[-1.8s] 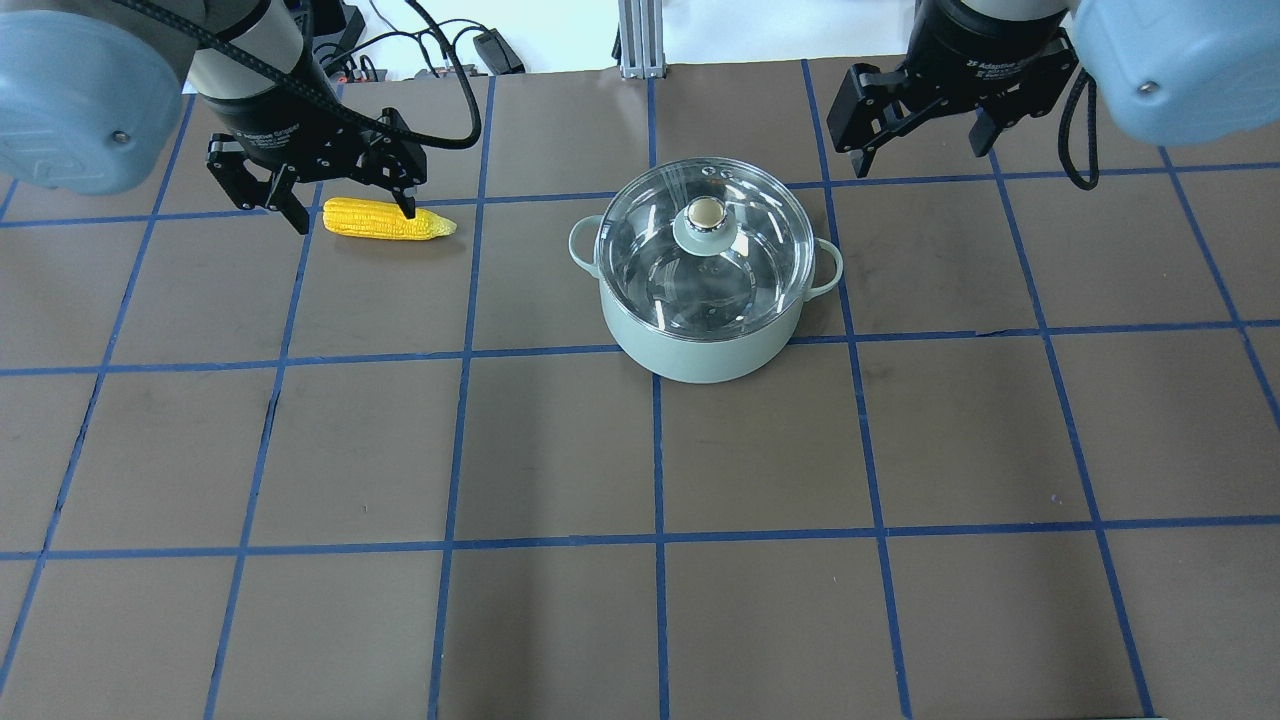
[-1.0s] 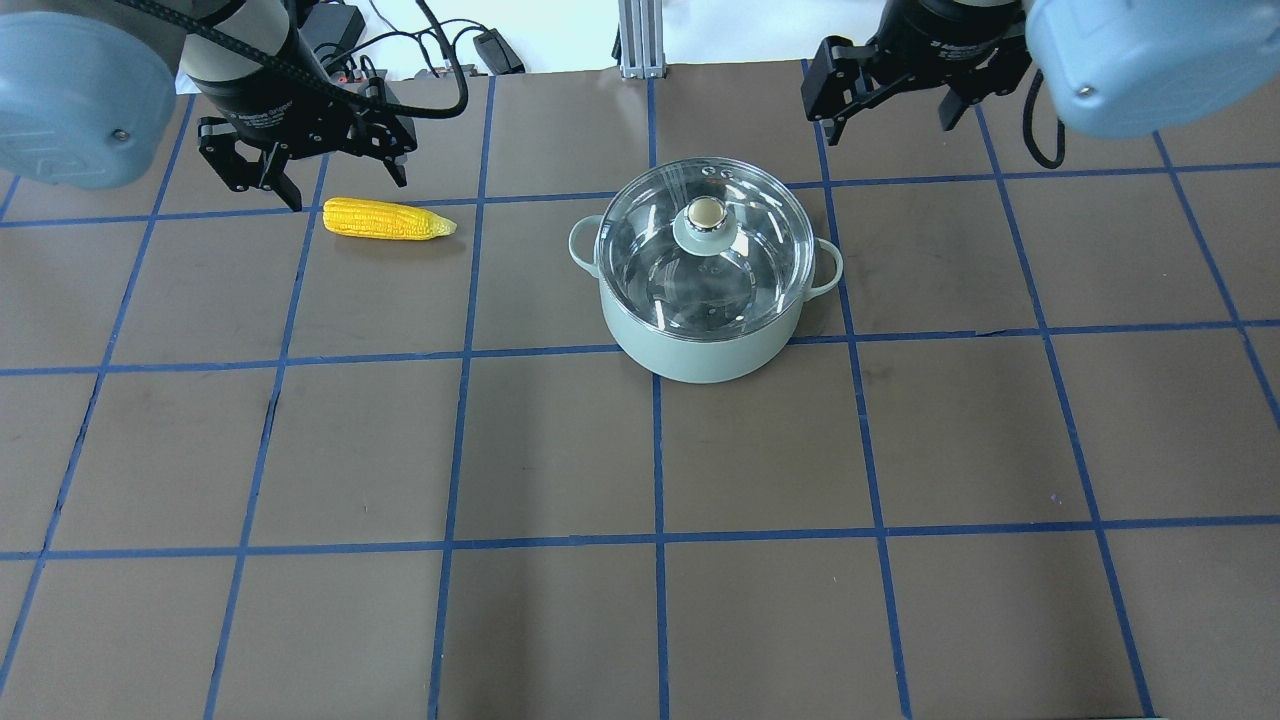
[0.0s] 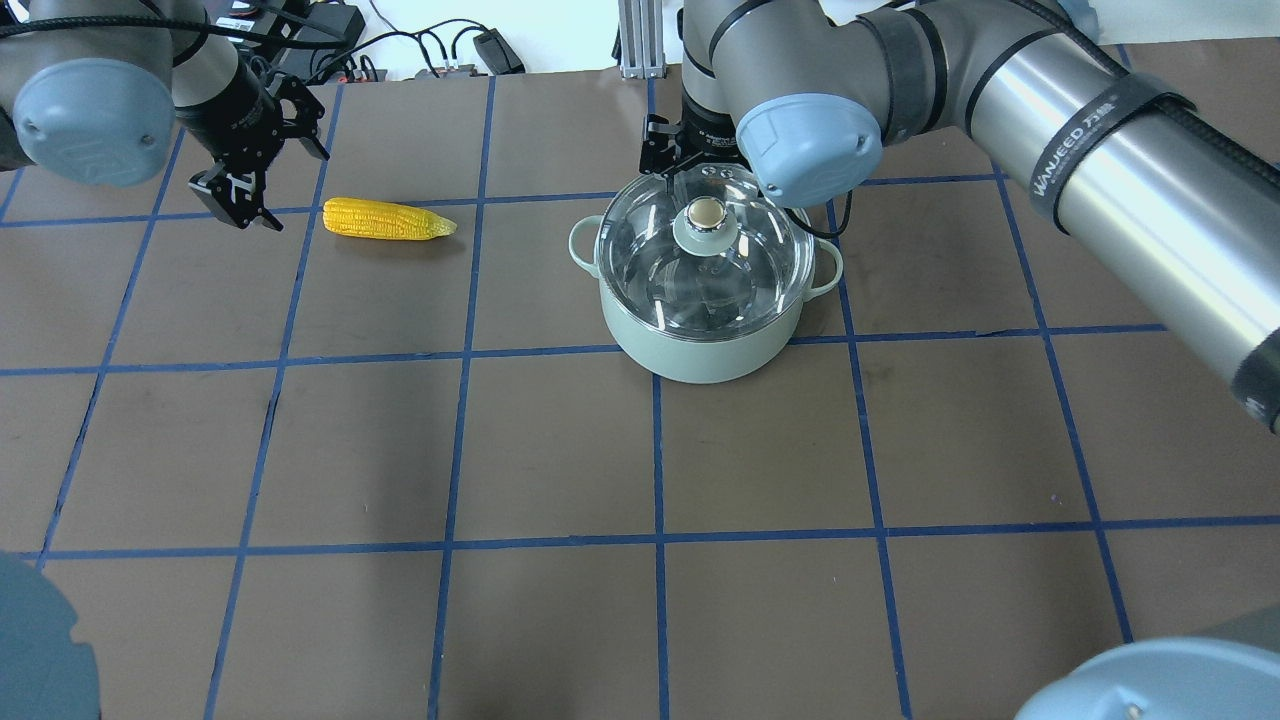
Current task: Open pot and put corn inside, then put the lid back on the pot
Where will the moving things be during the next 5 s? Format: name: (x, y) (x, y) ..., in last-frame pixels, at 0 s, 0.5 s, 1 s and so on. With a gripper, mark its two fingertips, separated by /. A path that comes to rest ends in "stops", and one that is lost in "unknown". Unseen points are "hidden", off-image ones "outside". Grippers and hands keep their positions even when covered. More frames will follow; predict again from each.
yellow corn cob: (388, 220) (388, 220) (388, 220) (388, 220) (388, 220) (388, 220) (389, 220) (390, 220) (421, 163) (474, 127) (591, 163)
glass pot lid with knob: (704, 248) (704, 248) (704, 248) (703, 246) (769, 210) (906, 181) (1057, 169) (1180, 160) stops
robot's left gripper: (272, 229)/(319, 166) (309, 227)/(338, 165) (338, 240)/(360, 183) (364, 250)/(382, 194) (360, 229)/(378, 172) (364, 234)/(381, 177) (370, 244)/(387, 189) (391, 234)/(397, 207) (378, 187)/(383, 157) (455, 135)/(460, 109) (601, 172)/(608, 145)
robot's right gripper: (673, 186)/(755, 190) (669, 204)/(748, 210) (672, 209)/(736, 216) (679, 211)/(720, 216) (714, 173)/(759, 174) (945, 115)/(995, 106) (1142, 115)/(1193, 102) (1169, 129)/(1218, 116) stops

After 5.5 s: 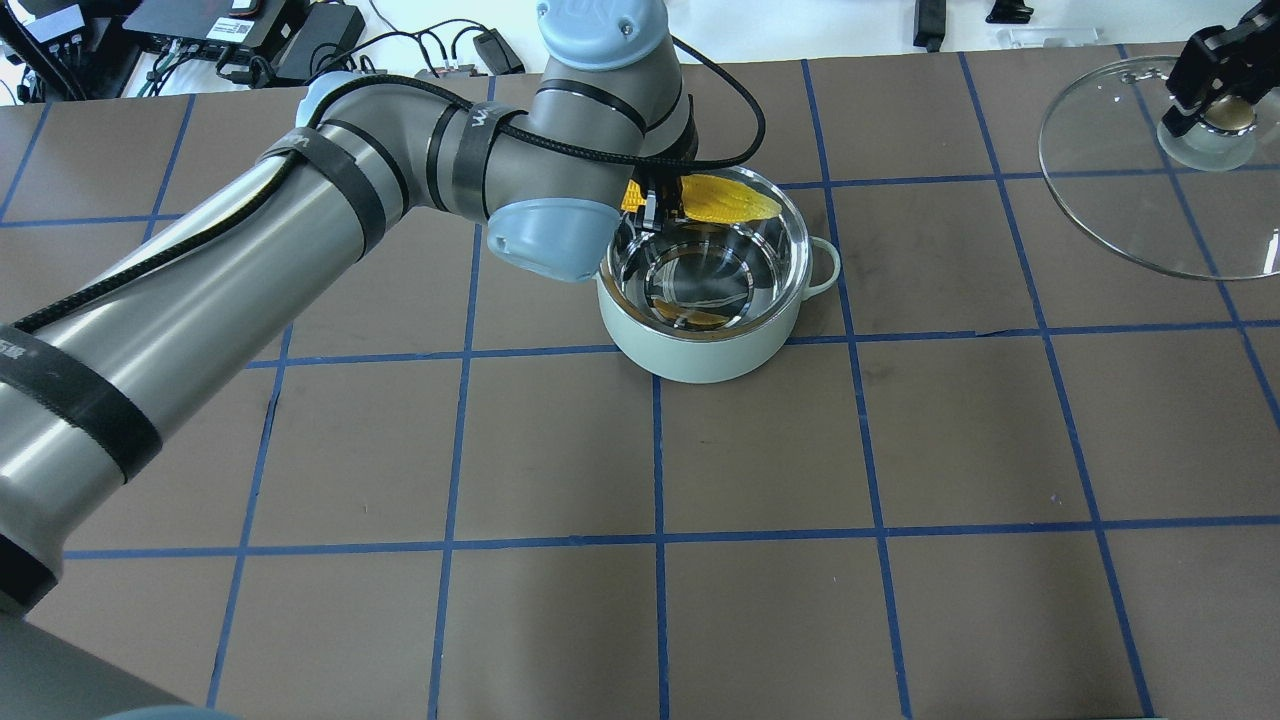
yellow corn cob: (702, 198) (714, 233) (714, 254) (705, 261) (698, 271) (692, 280) stops
glass pot lid with knob: (1180, 168) (1180, 168) (1180, 168) (1179, 168) (1162, 162) (1126, 161) (962, 182) (797, 203) (707, 221) (706, 230) (705, 238)
robot's left gripper: (677, 215)/(682, 187) (687, 247)/(692, 222) (687, 268)/(691, 244) (692, 272)/(703, 207) (678, 238)/(713, 167) (540, 160)/(603, 105) (412, 143)/(490, 108) (331, 153)/(423, 131) (328, 175)/(422, 157) (285, 182)/(379, 174) (264, 208)/(362, 197)
robot's right gripper: (1168, 131)/(1216, 118) (1168, 131)/(1217, 118) (1168, 131)/(1217, 118) (1167, 130)/(1216, 117) (1132, 119)/(1182, 111) (984, 110)/(1034, 105) (797, 132)/(844, 135) (708, 156)/(752, 163) (688, 179)/(730, 187) (687, 189)/(728, 197) (685, 195)/(726, 203)

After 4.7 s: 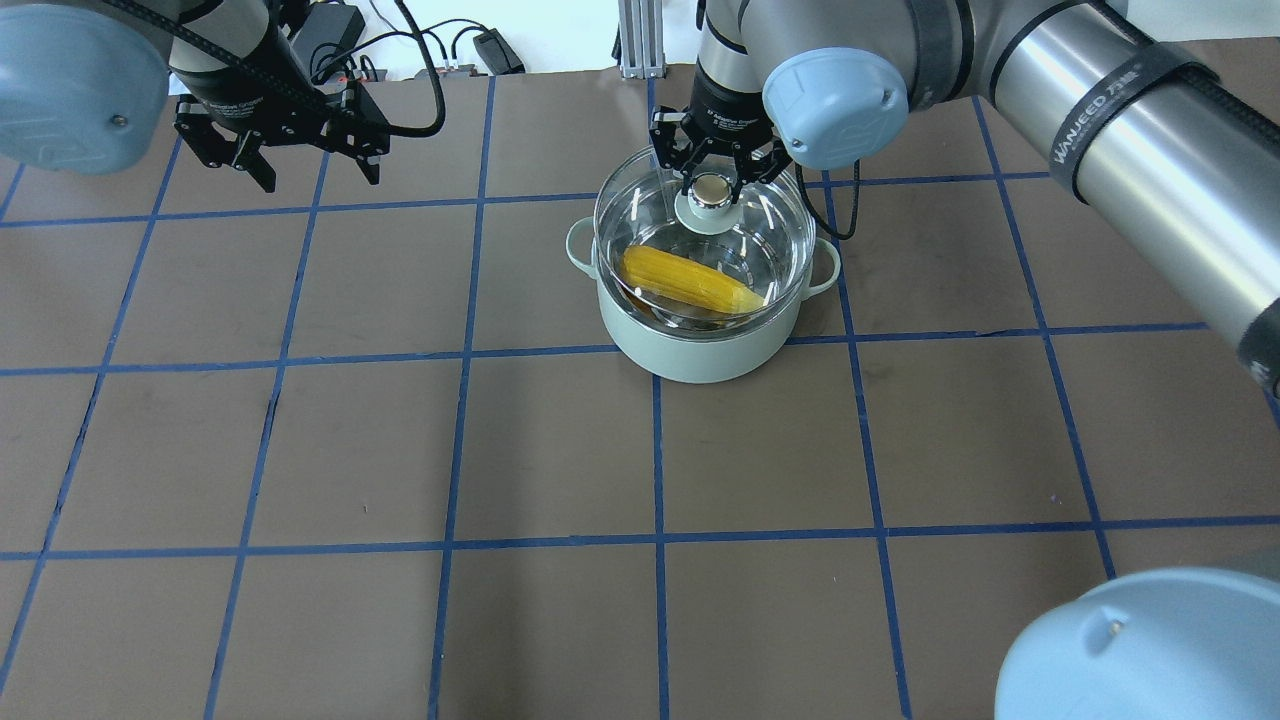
robot's left gripper: (271, 189)/(367, 180) (270, 234)/(367, 221) (278, 253)/(374, 235) (276, 247)/(372, 229) (279, 249)/(374, 231) (282, 249)/(376, 231) (283, 249)/(377, 231) (278, 241)/(374, 223) stops
robot's right gripper: (686, 191)/(727, 198) (685, 201)/(726, 208) (685, 203)/(726, 211) (685, 205)/(726, 213) (685, 205)/(726, 214) (678, 202)/(734, 214) (676, 183)/(747, 197) (783, 140)/(883, 133) (920, 146)/(1029, 125) stops

